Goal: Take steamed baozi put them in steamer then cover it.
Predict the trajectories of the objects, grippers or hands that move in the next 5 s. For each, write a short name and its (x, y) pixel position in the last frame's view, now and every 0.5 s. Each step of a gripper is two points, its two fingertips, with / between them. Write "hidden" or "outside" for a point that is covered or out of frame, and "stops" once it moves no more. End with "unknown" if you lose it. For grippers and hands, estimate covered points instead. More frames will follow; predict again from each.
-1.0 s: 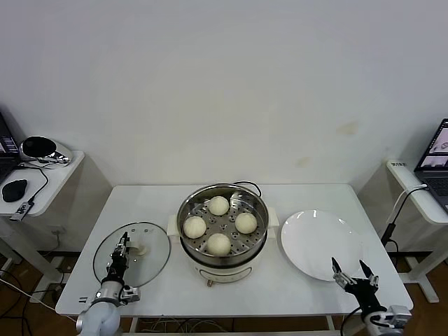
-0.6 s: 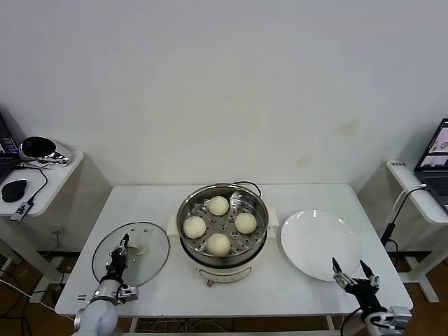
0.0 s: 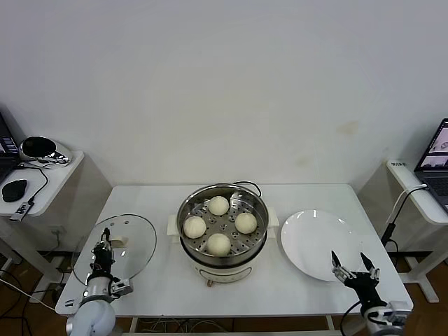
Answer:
glass lid with cream handle: (114, 251) (98, 242) (129, 222) (177, 204) (216, 202) (219, 210) (222, 217) stops
robot's left gripper: (109, 226)/(110, 227) (89, 216)/(90, 217) (113, 195)/(114, 197) (165, 174)/(166, 175) (210, 173)/(211, 175) (221, 183)/(221, 185) (222, 189)/(222, 191) (220, 191)/(220, 193) (218, 191)/(218, 193) (221, 187)/(223, 198) (218, 186)/(223, 208)
robot's right gripper: (360, 253)/(333, 250) (358, 248)/(330, 246) (355, 251)/(328, 248) (352, 254)/(324, 251) (350, 255)/(323, 251) stops

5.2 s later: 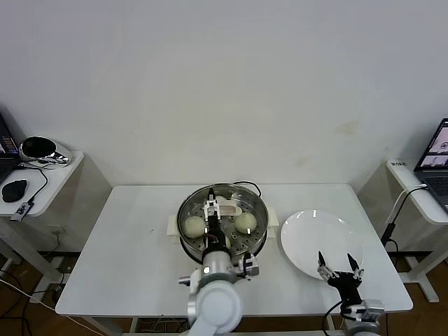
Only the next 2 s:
robot's left gripper: (212, 187)/(218, 209) (158, 188)/(180, 207) (143, 239)/(172, 251) (140, 276)/(170, 283) unknown
robot's right gripper: (347, 253)/(320, 250) (337, 256)/(309, 256) (325, 269)/(298, 271) (321, 274)/(294, 277) unknown

